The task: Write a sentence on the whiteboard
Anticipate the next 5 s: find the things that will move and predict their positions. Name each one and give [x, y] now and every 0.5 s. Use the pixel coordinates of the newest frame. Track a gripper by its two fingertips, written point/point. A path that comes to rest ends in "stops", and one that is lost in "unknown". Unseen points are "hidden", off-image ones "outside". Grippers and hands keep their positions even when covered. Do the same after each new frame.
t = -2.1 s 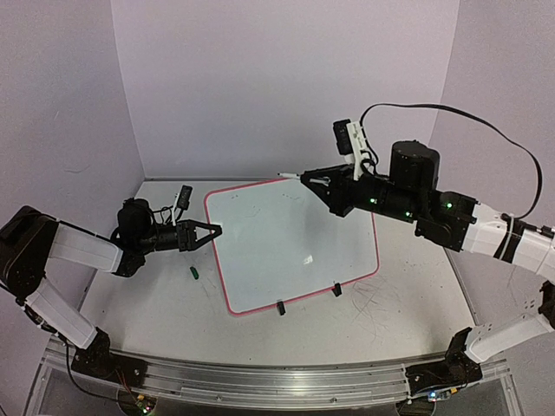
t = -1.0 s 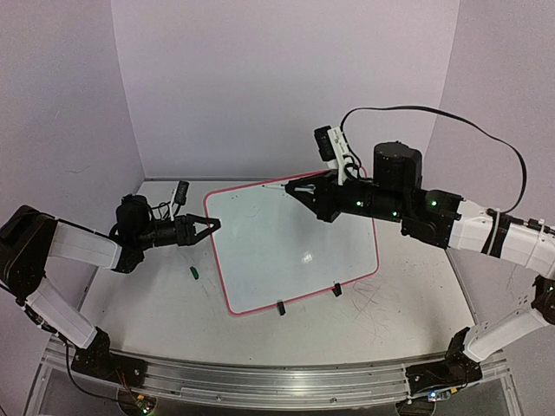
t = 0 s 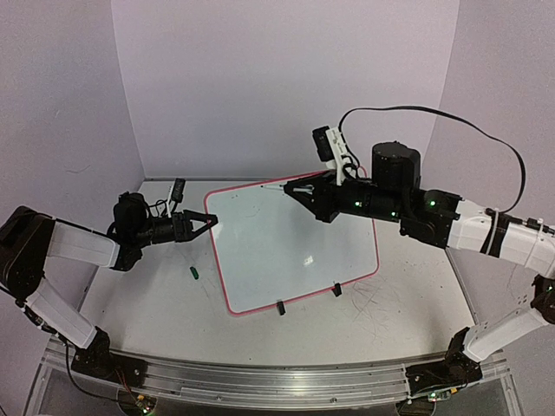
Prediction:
white marker pen: [287, 188] [260, 194] [253, 208] [254, 210] [254, 212] [243, 217] [238, 217] [236, 215] stops
robot's right gripper: [286, 188]/[287, 187] [261, 189]/[262, 188] [252, 206]/[254, 205] [252, 212]/[254, 211] [257, 210]/[259, 208] [243, 221]/[245, 219] [238, 217]/[240, 216] [234, 214]/[236, 213] stops

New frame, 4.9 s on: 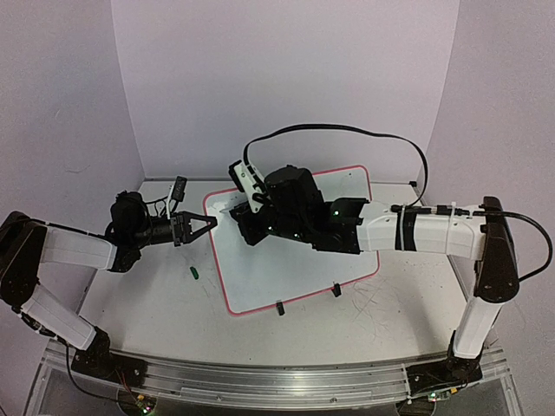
white marker pen: [235, 213] [235, 218] [236, 227] [236, 233] [245, 231] [252, 222] [251, 219] [251, 217] [251, 220] [253, 226] [258, 226]
robot's right gripper: [234, 212]/[236, 211] [234, 218]/[236, 217] [235, 227]/[237, 226] [235, 233]/[237, 232] [245, 229]/[248, 228] [252, 221]/[254, 220] [251, 219]/[253, 218] [250, 217]/[253, 216] [251, 220]/[253, 219] [252, 227]/[254, 226] [259, 226]/[261, 225]

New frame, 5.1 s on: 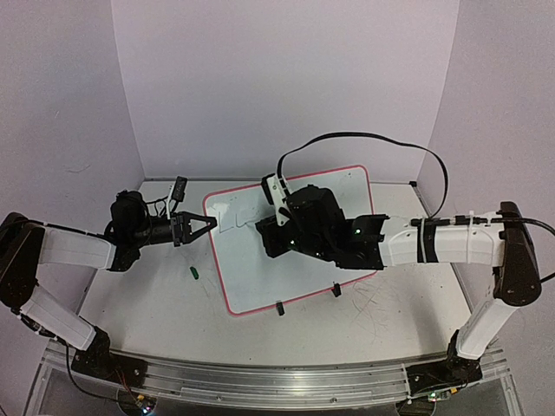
white marker pen: [260, 225] [260, 221] [257, 216] [252, 216] [256, 214] [260, 211] [263, 209] [262, 211] [262, 219] stops
robot's right gripper: [260, 225]/[262, 224] [260, 221]/[262, 220] [256, 216]/[258, 215] [252, 216]/[254, 216] [256, 214]/[259, 213] [268, 209]/[270, 208] [261, 209]/[264, 209] [261, 212]/[263, 211] [261, 219]/[263, 218] [263, 227]/[265, 226] [264, 221]/[267, 221]

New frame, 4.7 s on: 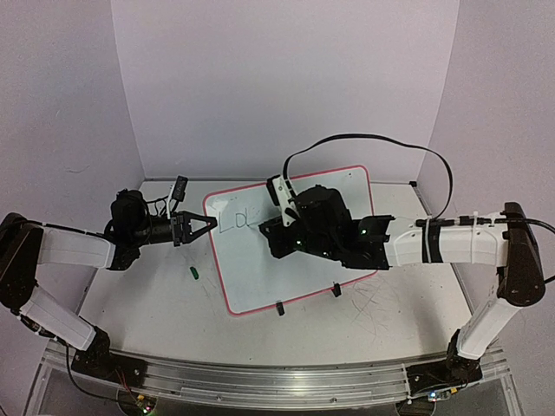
white marker pen: [264, 227] [266, 217] [272, 214] [276, 213] [272, 217] [273, 216] [275, 214] [276, 212] [275, 212] [274, 212] [274, 217]
robot's right gripper: [263, 227]/[265, 226] [266, 217]/[268, 216] [267, 212]/[269, 211] [274, 215]/[276, 215] [270, 219]/[273, 218] [274, 217]/[276, 216] [277, 213]/[279, 213] [276, 211]/[279, 211] [274, 210]/[277, 210] [274, 212]/[276, 211] [273, 216]/[275, 215]

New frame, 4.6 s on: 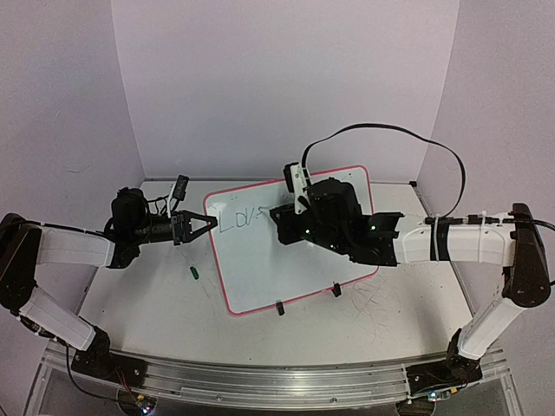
white marker pen: [274, 212] [274, 218] [275, 223] [282, 220] [301, 207] [315, 198] [319, 199] [313, 200] [300, 204] [296, 205] [296, 207]
robot's left gripper: [216, 222]/[216, 222] [216, 222]/[216, 222] [216, 222]/[216, 222] [216, 222]/[216, 222] [216, 222]/[217, 223] [210, 212]/[214, 215] [201, 210]/[210, 208] [202, 212]/[210, 208] [214, 222]/[222, 219] [213, 222]/[223, 219] [217, 218]/[224, 216]
robot's right gripper: [273, 212]/[276, 212] [273, 216]/[275, 216] [273, 223]/[275, 223] [279, 222]/[281, 221] [308, 197]/[310, 197] [315, 197]/[317, 196] [319, 200]/[321, 199] [317, 201]/[319, 200] [298, 206]/[300, 204] stops

